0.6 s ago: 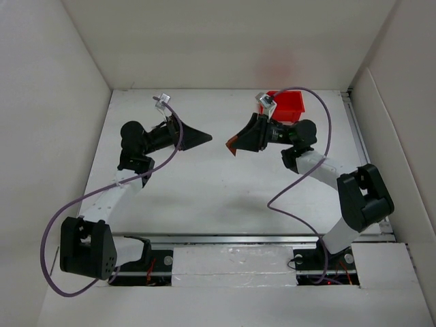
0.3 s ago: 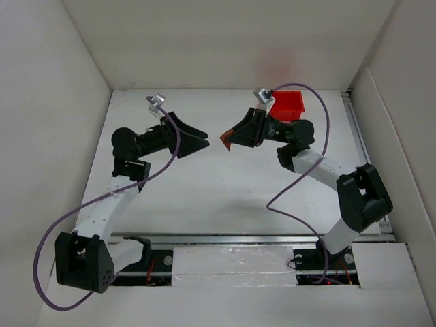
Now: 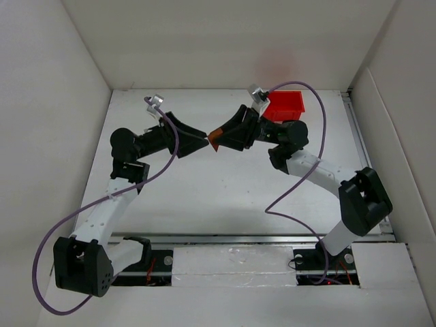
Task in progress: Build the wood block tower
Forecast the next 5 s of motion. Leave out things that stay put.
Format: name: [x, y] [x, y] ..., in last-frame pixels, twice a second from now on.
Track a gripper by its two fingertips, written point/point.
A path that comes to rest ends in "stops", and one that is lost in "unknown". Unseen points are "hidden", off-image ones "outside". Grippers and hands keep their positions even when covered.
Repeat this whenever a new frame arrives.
reddish-brown triangular wood block: [215, 139] [210, 136] [205, 134] [202, 134] [200, 134] [199, 133] [198, 132] [189, 119] [178, 105] [179, 110] [179, 116]
robot's left gripper: [206, 133]/[208, 140] [203, 132]/[206, 142] [201, 132]/[203, 143] [200, 135]/[201, 141] [198, 134]/[200, 140] [199, 139]/[201, 144] [196, 135]/[198, 141] [187, 114]/[191, 119] [173, 103]/[180, 105] [175, 110]/[182, 112] [176, 118]/[182, 119]
robot's right gripper: [213, 139]/[210, 134] [208, 132]/[206, 127] [202, 133]/[200, 128] [198, 134]/[195, 129] [197, 134]/[195, 129] [201, 139]/[199, 134] [205, 143]/[202, 132] [234, 137]/[234, 124] [257, 151]/[271, 141] [259, 164]/[274, 156] [259, 164]/[274, 156]

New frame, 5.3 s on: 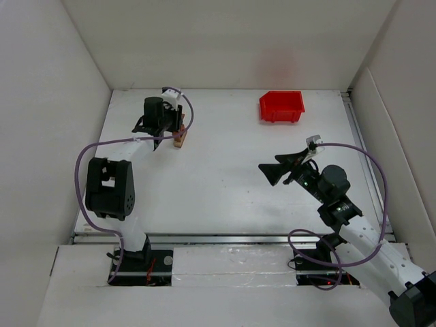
reddish-brown triangular wood block: [178, 119] [178, 127] [178, 128] [178, 128] [178, 128] [178, 129] hidden [178, 129] stops
robot's left gripper: [175, 119]/[181, 121] [173, 127]/[179, 128] [173, 127]/[179, 128] [173, 127]/[179, 129] [173, 128]/[180, 130] [173, 128]/[181, 130] [164, 115]/[187, 121] [123, 105]/[154, 102] [108, 150]/[137, 142] [116, 157]/[143, 150] [117, 156]/[145, 149]
robot's right gripper: [259, 164]/[274, 156] [259, 164]/[274, 156] [259, 164]/[274, 156] [259, 164]/[274, 156] [259, 164]/[274, 156] [259, 164]/[274, 156] [258, 164]/[273, 157] [303, 140]/[324, 139] [334, 150]/[361, 150] [330, 150]/[359, 150] [328, 150]/[356, 149]

